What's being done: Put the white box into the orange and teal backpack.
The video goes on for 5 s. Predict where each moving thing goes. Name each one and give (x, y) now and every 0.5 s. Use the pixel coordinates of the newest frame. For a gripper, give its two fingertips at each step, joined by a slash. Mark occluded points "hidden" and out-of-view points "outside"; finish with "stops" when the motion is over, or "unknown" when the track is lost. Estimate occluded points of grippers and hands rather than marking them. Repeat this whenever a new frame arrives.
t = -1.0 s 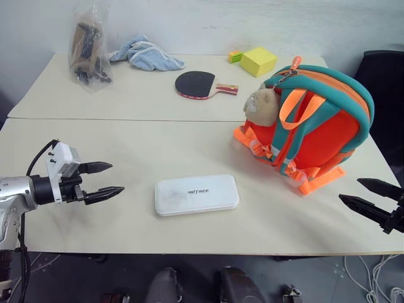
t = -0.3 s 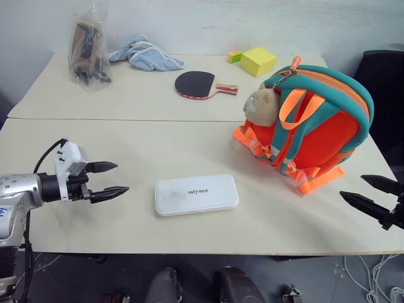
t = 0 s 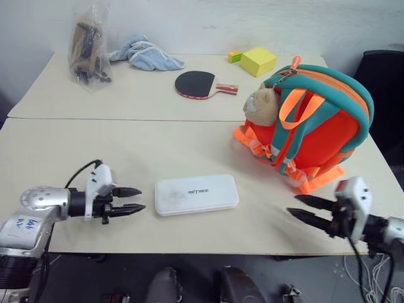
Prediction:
white box: (197, 195) (199, 194) (206, 189) (203, 193) (206, 192) (214, 190) (213, 184) (195, 159) (177, 134) (163, 100) (181, 101)
orange and teal backpack: (308, 123) (308, 123) (308, 123) (308, 123) (311, 124) (322, 130) (320, 129) (318, 125) (316, 122) (314, 126) (307, 138)
beige plush zipper charm: (262, 107) (262, 107) (262, 107) (262, 107) (265, 108) (277, 111) (275, 110) (272, 105) (270, 100) (266, 104) (260, 123)
left gripper: (146, 206)/(142, 192) (158, 200)/(157, 197) (165, 185)/(166, 182) (163, 188)/(162, 184) (171, 189)/(167, 189) (196, 190)/(192, 191) (201, 189)/(197, 189) (186, 167)/(182, 169) (171, 146)/(168, 149) (160, 115)/(158, 119) (172, 117)/(169, 121)
right gripper: (286, 208)/(294, 196) (254, 193)/(255, 191) (246, 196)/(247, 194) (246, 199)/(248, 197) (252, 199)/(253, 197) (252, 199)/(254, 197) (256, 195)/(257, 192) (262, 167)/(263, 165) (267, 140)/(269, 138) (268, 136)/(271, 135) (272, 159)/(276, 156)

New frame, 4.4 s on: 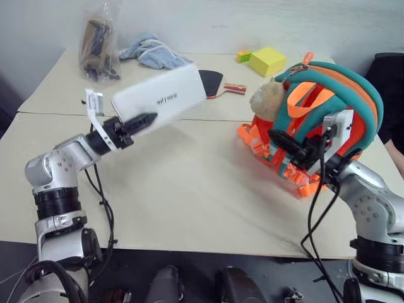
white box: (159, 100) (177, 101) (195, 101) (208, 97) (212, 106) (246, 133) hidden hidden hidden hidden hidden
orange and teal backpack: (315, 123) (308, 135) (301, 148) (296, 157) (299, 161) (300, 161) (300, 159) (299, 158) (296, 159) (294, 160) (293, 162)
beige plush zipper charm: (268, 100) (261, 119) (255, 138) (244, 152) (246, 158) (245, 161) (239, 152) (232, 138) (234, 131) (233, 118) (214, 138)
left gripper: (158, 114)/(156, 119) (169, 117)/(167, 120) (181, 119)/(178, 122) (189, 115)/(186, 119) (195, 122)/(192, 125) (231, 146)/(229, 145) (244, 157)/(245, 146) (210, 147)/(215, 120) (231, 148)/(234, 115) (236, 130)/(236, 107) (215, 146)/(216, 130)
right gripper: (268, 132)/(270, 131) (271, 154)/(275, 151) (275, 177)/(280, 172) (279, 196)/(285, 190) (280, 202)/(286, 195) (269, 195)/(275, 190) (262, 188)/(269, 184) (261, 189)/(268, 185) stops

